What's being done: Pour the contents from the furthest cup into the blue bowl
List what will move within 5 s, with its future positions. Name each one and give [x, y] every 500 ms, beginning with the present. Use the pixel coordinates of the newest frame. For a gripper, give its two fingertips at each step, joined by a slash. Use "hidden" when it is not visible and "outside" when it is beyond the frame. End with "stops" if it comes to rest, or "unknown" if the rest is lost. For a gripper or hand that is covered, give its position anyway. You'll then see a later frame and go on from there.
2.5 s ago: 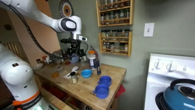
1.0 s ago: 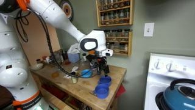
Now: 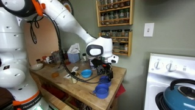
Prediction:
dark blue cup: [105, 81] [105, 81] [105, 81] [105, 81] [105, 81] [104, 81] [104, 81] [102, 79] [100, 77] [96, 75] [90, 73]
gripper: [109, 80]/[104, 74] [112, 85]/[106, 80] [112, 86]/[107, 81] [110, 84]/[108, 83] [109, 84]/[108, 83] [109, 84]/[108, 83] [109, 85]/[107, 83] [108, 84]/[108, 84] [105, 78]/[105, 78] [100, 77]/[100, 77] [92, 74]/[92, 74]

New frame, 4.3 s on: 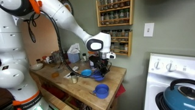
dark blue cup: [98, 75] [93, 74] [87, 72] [87, 72] [87, 72] [87, 71] [87, 71] [86, 71] [85, 71] [85, 69] [86, 67]
gripper: [103, 77]/[103, 77] [96, 76]/[96, 76] [92, 73]/[92, 73] [92, 73]/[92, 72] [91, 70]/[91, 70] [92, 68]/[91, 68] [92, 67]/[91, 67] [90, 66]/[90, 66] [89, 66]/[88, 66] [89, 64]/[89, 65] [89, 62]/[88, 63]

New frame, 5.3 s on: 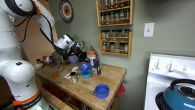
dark blue cup: [85, 67] [86, 67] [86, 66] [85, 65] [86, 64] [88, 63] [88, 62] [86, 61] [83, 59] stops
gripper: [88, 62]/[88, 62] [89, 62]/[88, 62] [87, 61]/[87, 61] [87, 60]/[87, 60] [87, 58]/[87, 58] [89, 57]/[89, 57] [89, 56]/[89, 57] [86, 55]/[86, 55] [84, 53]/[84, 54] stops

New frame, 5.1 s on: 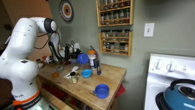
dark blue cup: [83, 59] [82, 59] [81, 59] [81, 59] [81, 59] [82, 59] [87, 61] [92, 63] [94, 66] [91, 70] [90, 71]
gripper: [83, 53]/[83, 53] [82, 53]/[82, 53] [82, 53]/[82, 54] [81, 53]/[81, 54] [81, 53]/[81, 54] [82, 53]/[82, 54] [87, 55]/[87, 56] [94, 58]/[94, 58] [97, 62]/[97, 62] [95, 66]/[95, 66] [94, 67]/[94, 67]

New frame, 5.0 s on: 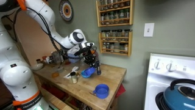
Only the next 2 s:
dark blue cup: [90, 71] [93, 70] [96, 71] [99, 73] [101, 75]
gripper: [94, 67]/[94, 67] [99, 67]/[98, 67] [102, 70]/[101, 70] [106, 72]/[105, 72] [107, 76]/[107, 76]

